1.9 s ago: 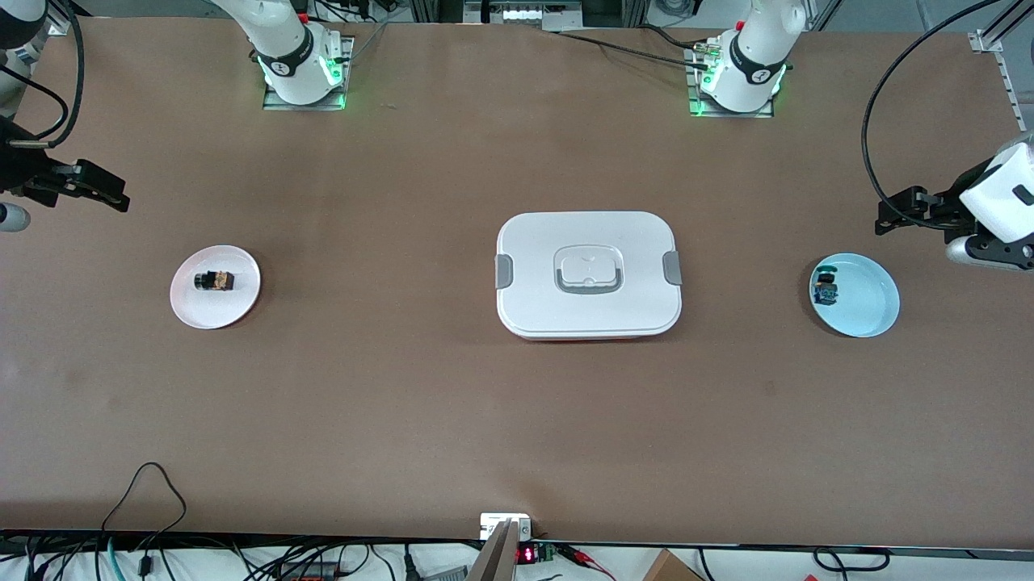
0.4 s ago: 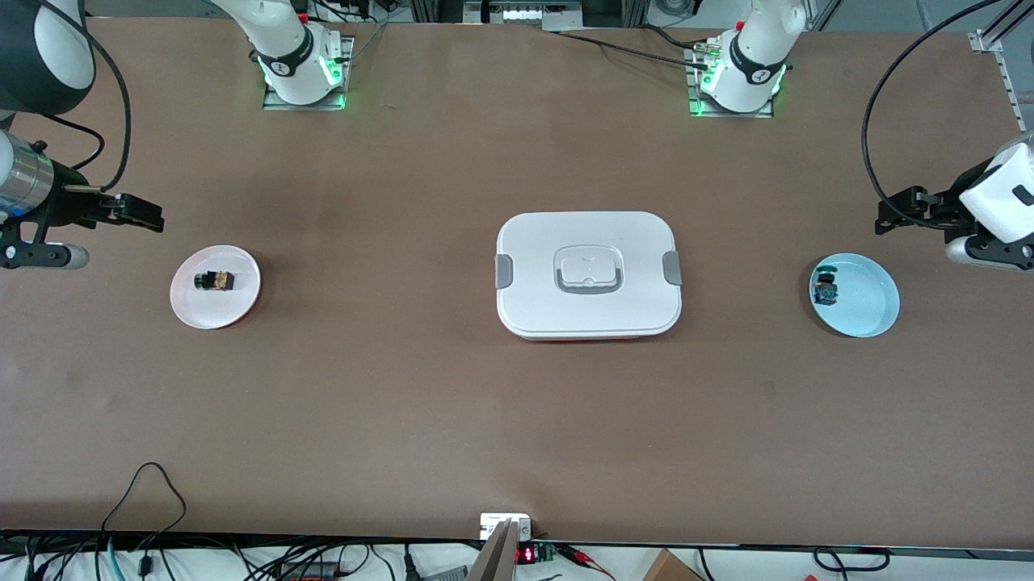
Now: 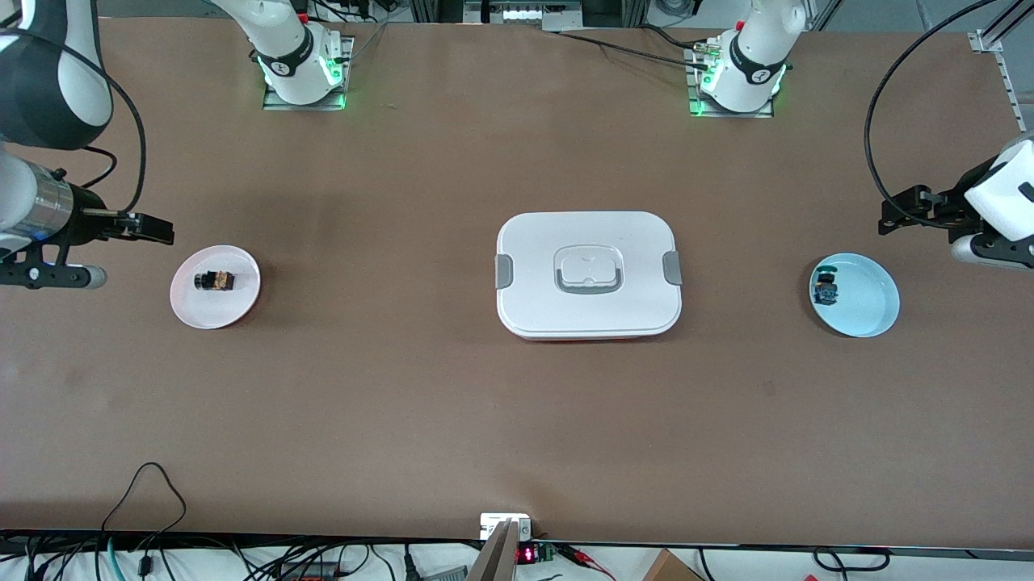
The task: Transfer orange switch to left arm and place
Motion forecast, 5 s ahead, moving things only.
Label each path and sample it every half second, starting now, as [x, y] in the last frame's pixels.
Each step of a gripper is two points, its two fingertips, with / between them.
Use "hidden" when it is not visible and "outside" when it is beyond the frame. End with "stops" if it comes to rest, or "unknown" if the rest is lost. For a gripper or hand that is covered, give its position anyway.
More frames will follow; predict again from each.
robot's right gripper: [110, 236]/[169, 240] [125, 267]/[178, 272] [165, 276]/[212, 281] [175, 277]/[218, 280] [186, 279]/[229, 278] [189, 282]/[231, 278] [188, 280]/[230, 277] [191, 279]/[233, 275] [197, 278]/[231, 275] stops

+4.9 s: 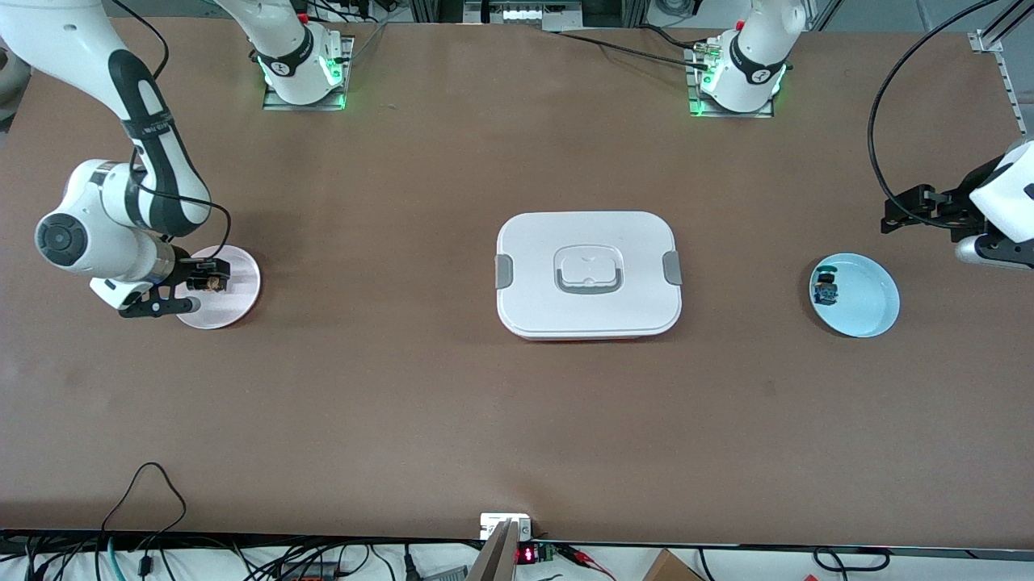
orange and black switch: [208, 278] [224, 266] [240, 255] [258, 243] [343, 221] [429, 198] [477, 183] [507, 177] [520, 177] [527, 179] [534, 181]
robot's left gripper: [884, 228]/[949, 236] [901, 228]/[967, 235] [885, 238]/[947, 245] [861, 216]/[908, 226] [832, 232]/[831, 238] [754, 242]/[745, 235] [629, 255]/[631, 241] [559, 221]/[572, 205] [516, 202]/[534, 188] [514, 191]/[531, 179] [510, 189]/[519, 183]
robot's right gripper: [192, 278]/[224, 276] [173, 287]/[208, 282] [174, 276]/[210, 267] [242, 255]/[280, 232] [320, 252]/[345, 208] [429, 228]/[438, 176] [490, 208]/[491, 151] [519, 207]/[516, 151] [529, 212]/[528, 157] [541, 211]/[541, 157] [542, 211]/[542, 157]

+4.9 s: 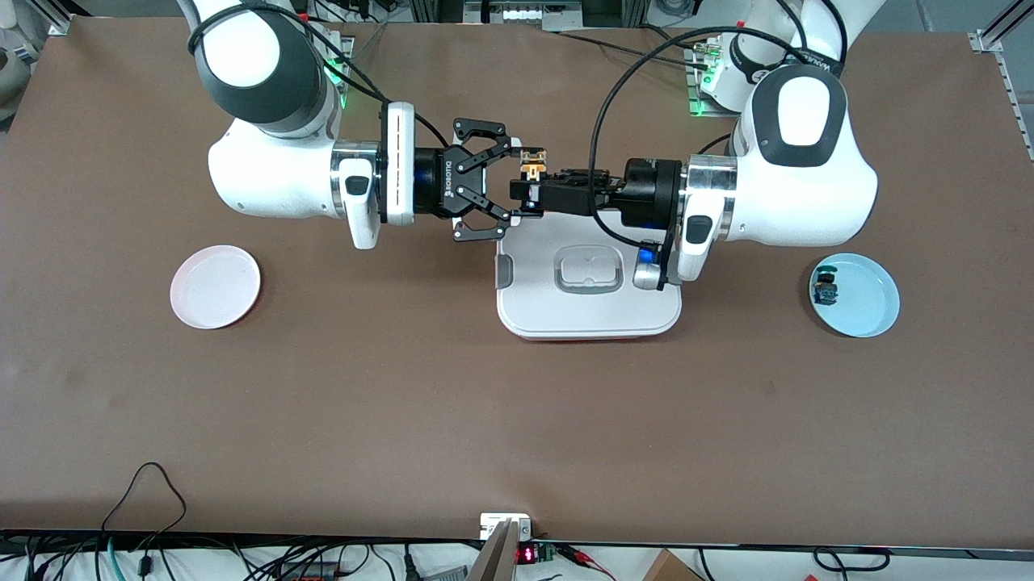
orange and black switch: [533, 181] [538, 183] [555, 188] [619, 201] [682, 213] [753, 224] [841, 232] [861, 253] [868, 261] [868, 271] [870, 280]
robot's left gripper: [510, 189]/[520, 183] [510, 188]/[519, 183] [517, 192]/[522, 189] [536, 194]/[536, 194] [599, 206]/[599, 206] [723, 221]/[723, 221] [818, 228]/[818, 228] [848, 256]/[848, 256] [862, 263]/[862, 263] [858, 274]/[858, 274] [861, 284]/[875, 286]
robot's right gripper: [541, 211]/[541, 157] [542, 211]/[542, 157] [536, 220]/[536, 149] [535, 220]/[535, 148] [534, 222]/[535, 150] [533, 224]/[535, 153] [538, 222]/[538, 154] [544, 223]/[545, 158] [548, 225]/[550, 160] [534, 243]/[539, 179] [481, 268]/[487, 203]

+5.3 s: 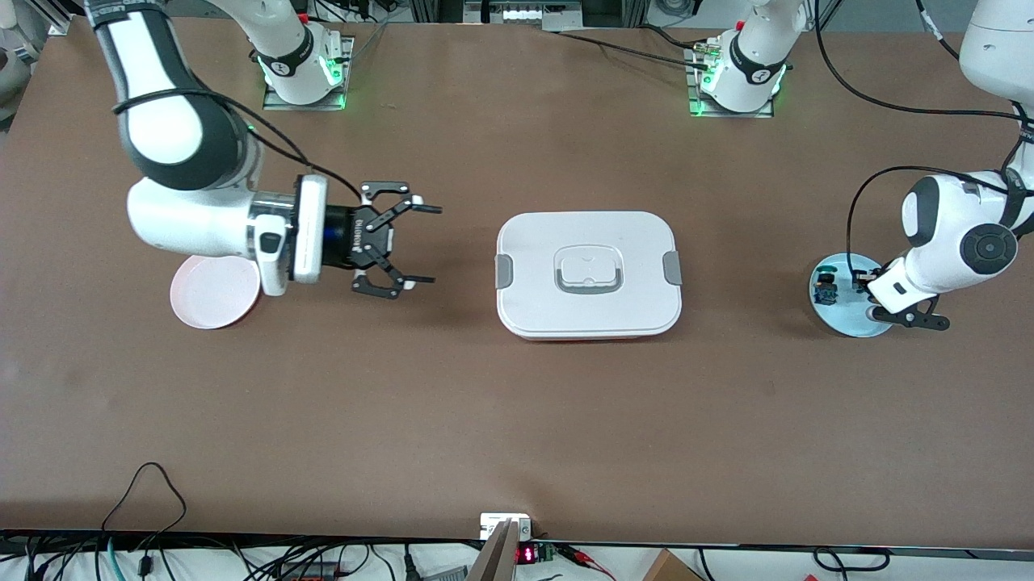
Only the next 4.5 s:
robot's left gripper: [860, 289]/[878, 292] [852, 294]/[885, 299] [857, 299]/[903, 306] [883, 292]/[939, 300] [897, 259]/[961, 270] [874, 243]/[937, 252] [870, 218]/[930, 219] [868, 220]/[926, 216] [871, 229]/[931, 225] [887, 233]/[951, 228]
robot's right gripper: [433, 277]/[439, 214] [391, 277]/[399, 217] [357, 270]/[371, 219] [296, 252]/[328, 216] [209, 222]/[261, 211] [82, 211]/[145, 213] [38, 199]/[104, 205] [58, 209]/[120, 213] [53, 195]/[116, 200] [56, 191]/[119, 193]

